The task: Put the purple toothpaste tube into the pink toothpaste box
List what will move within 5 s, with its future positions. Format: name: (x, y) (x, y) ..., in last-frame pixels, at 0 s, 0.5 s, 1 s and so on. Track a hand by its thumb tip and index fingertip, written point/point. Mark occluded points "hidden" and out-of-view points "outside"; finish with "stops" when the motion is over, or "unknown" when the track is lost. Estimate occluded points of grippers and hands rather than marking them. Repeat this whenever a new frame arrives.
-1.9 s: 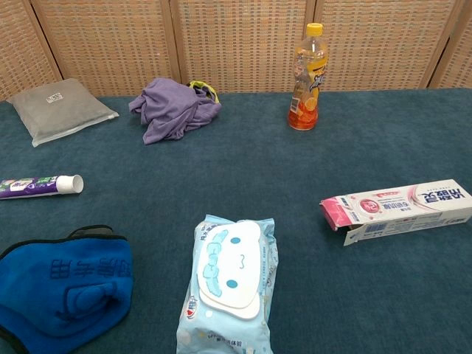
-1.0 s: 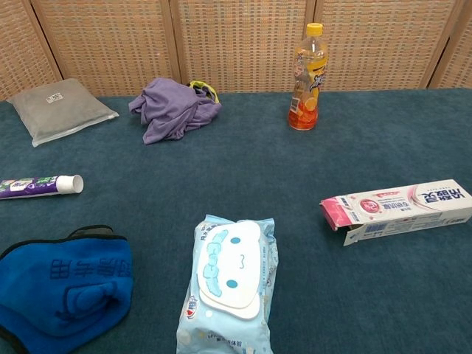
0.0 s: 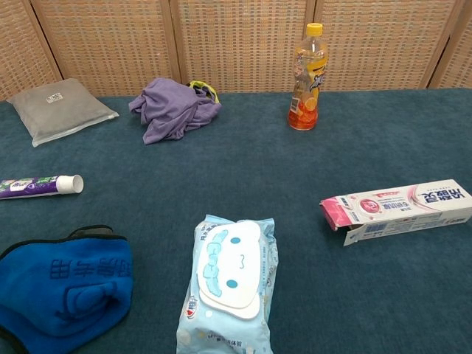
purple toothpaste tube: (31, 187) (31, 187) (31, 187) (31, 187) (31, 187) (31, 187) (31, 187) (30, 181) (25, 150) (23, 117) (27, 95)
left robot hand: outside outside outside (0, 193)/(19, 162) (4, 200)/(27, 172) (13, 202)/(35, 175) (17, 203)/(32, 177) (18, 195)/(24, 173) (9, 162)/(14, 142) (9, 129)/(10, 108) (15, 108)/(13, 86)

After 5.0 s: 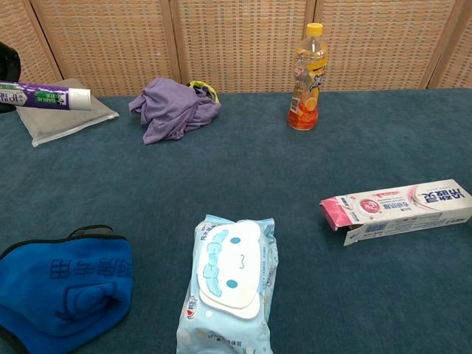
purple toothpaste tube: (27, 95) (30, 98) (34, 100) (34, 101) (37, 101) (44, 95) (70, 87) (100, 97) (132, 111) (160, 113) (167, 113)
pink and white toothpaste box: (401, 209) (401, 209) (401, 209) (401, 209) (405, 212) (396, 197) (364, 180) (328, 158) (306, 140) stops
left robot hand: (15, 108)/(13, 86) (18, 110)/(16, 88) (21, 112)/(19, 90) (20, 112)/(19, 90) (23, 112)/(21, 89) (30, 107)/(27, 83) (56, 100)/(54, 74) (86, 110)/(84, 83) (117, 124)/(115, 96) (144, 125)/(142, 96) (150, 123)/(149, 94)
right robot hand: outside (450, 240)/(401, 168) (427, 239)/(385, 175) (411, 232)/(384, 187) (410, 231)/(394, 191) (396, 217)/(388, 178) (364, 201)/(359, 161) (330, 179)/(327, 139) (309, 161)/(307, 121) stops

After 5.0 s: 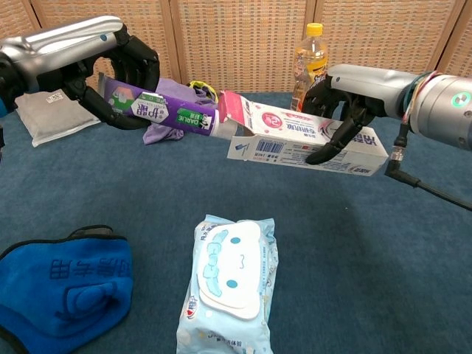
purple toothpaste tube: (167, 113) (186, 124) (192, 117) (179, 105) (187, 112) (199, 104) (215, 105) (231, 113) (247, 109) (273, 105) hidden
pink and white toothpaste box: (305, 137) (304, 142) (306, 139) (308, 137) (304, 132) (297, 130) (291, 129) (289, 127) (293, 120) (322, 105) (395, 69)
left robot hand: (150, 123)/(149, 94) (170, 132)/(169, 103) (176, 122)/(175, 93) (165, 114)/(160, 84) (171, 121)/(164, 90) (184, 114)/(176, 83) (195, 117)/(192, 84) (198, 130)/(210, 93) (182, 119)/(211, 58) (133, 109)/(160, 42) (61, 114)/(83, 46)
right robot hand: (307, 160)/(305, 118) (300, 160)/(298, 119) (302, 158)/(300, 117) (303, 156)/(302, 116) (299, 152)/(300, 113) (293, 150)/(296, 111) (287, 148)/(291, 109) (284, 145)/(288, 107) (288, 136)/(293, 100) (316, 116)/(324, 87) (386, 74)/(395, 60)

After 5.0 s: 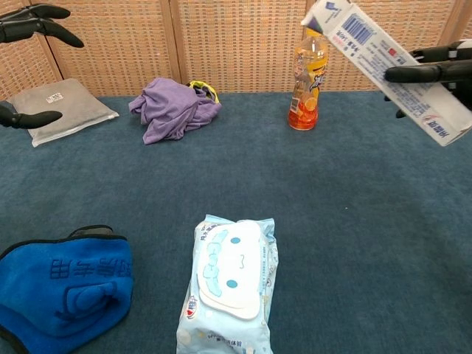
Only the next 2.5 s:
pink and white toothpaste box: (395, 69) (459, 105) (471, 176) (471, 223) (471, 246) (471, 246)
left robot hand: (61, 114)/(83, 46) (23, 125)/(38, 52) (0, 146)/(11, 74) outside outside outside
right robot hand: (386, 74)/(395, 60) (457, 123)/(471, 100) outside outside outside outside

